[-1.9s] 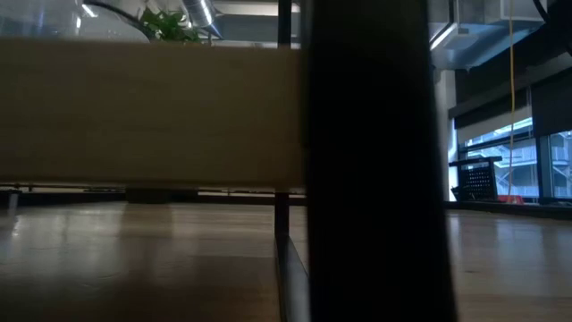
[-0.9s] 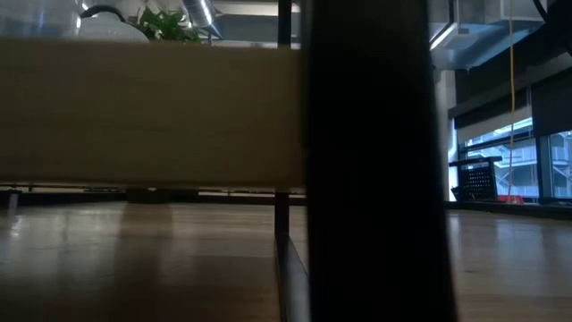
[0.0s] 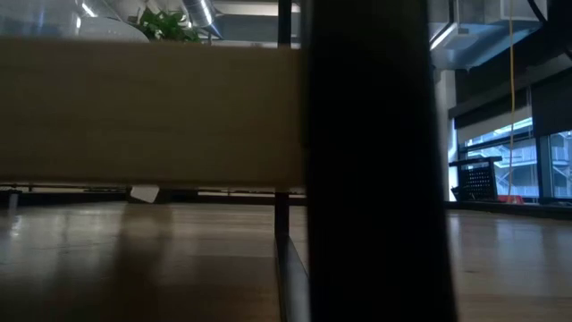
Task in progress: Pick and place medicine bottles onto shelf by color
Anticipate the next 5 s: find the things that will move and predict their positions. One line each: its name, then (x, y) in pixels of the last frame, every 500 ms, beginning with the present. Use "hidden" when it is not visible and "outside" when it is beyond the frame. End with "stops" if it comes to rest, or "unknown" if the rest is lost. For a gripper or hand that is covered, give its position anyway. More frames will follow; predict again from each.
white medicine bottle: (147, 182) (150, 182) (150, 182) (150, 182) (152, 182) (152, 182) (102, 189) (53, 195) (17, 197) stops

